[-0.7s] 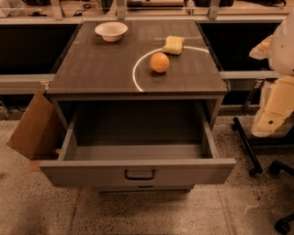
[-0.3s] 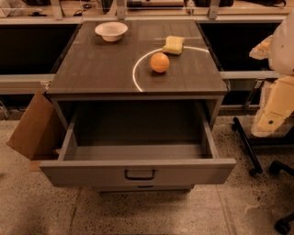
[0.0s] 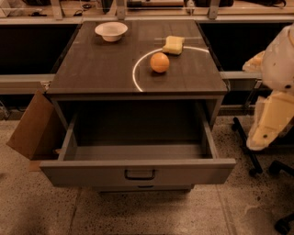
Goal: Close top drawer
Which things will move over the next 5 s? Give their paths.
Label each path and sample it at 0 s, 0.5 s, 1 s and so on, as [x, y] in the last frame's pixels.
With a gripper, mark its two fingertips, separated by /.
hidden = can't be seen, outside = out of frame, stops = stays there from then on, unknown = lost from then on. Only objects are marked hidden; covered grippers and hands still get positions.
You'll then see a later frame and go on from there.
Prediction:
robot gripper: [243, 68]/[252, 147] [221, 109]/[236, 184] [209, 134]/[225, 200] [202, 151]/[217, 206] [196, 176]/[204, 205] [190, 196]/[194, 202] [189, 197]/[193, 203] [189, 197]/[193, 203] [190, 190]/[193, 196] [190, 182]/[193, 187] [189, 175]/[192, 180]

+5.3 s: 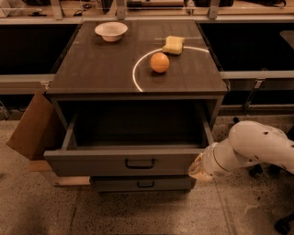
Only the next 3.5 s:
grey top drawer: [138, 138] [138, 134] [138, 130] [138, 127] [138, 123] [138, 122] stops
robot gripper: [189, 171]/[191, 175] [189, 163]/[191, 168] [190, 156]/[192, 160] [191, 150]/[193, 154] [192, 144]/[194, 148] [193, 143]/[195, 148] stops

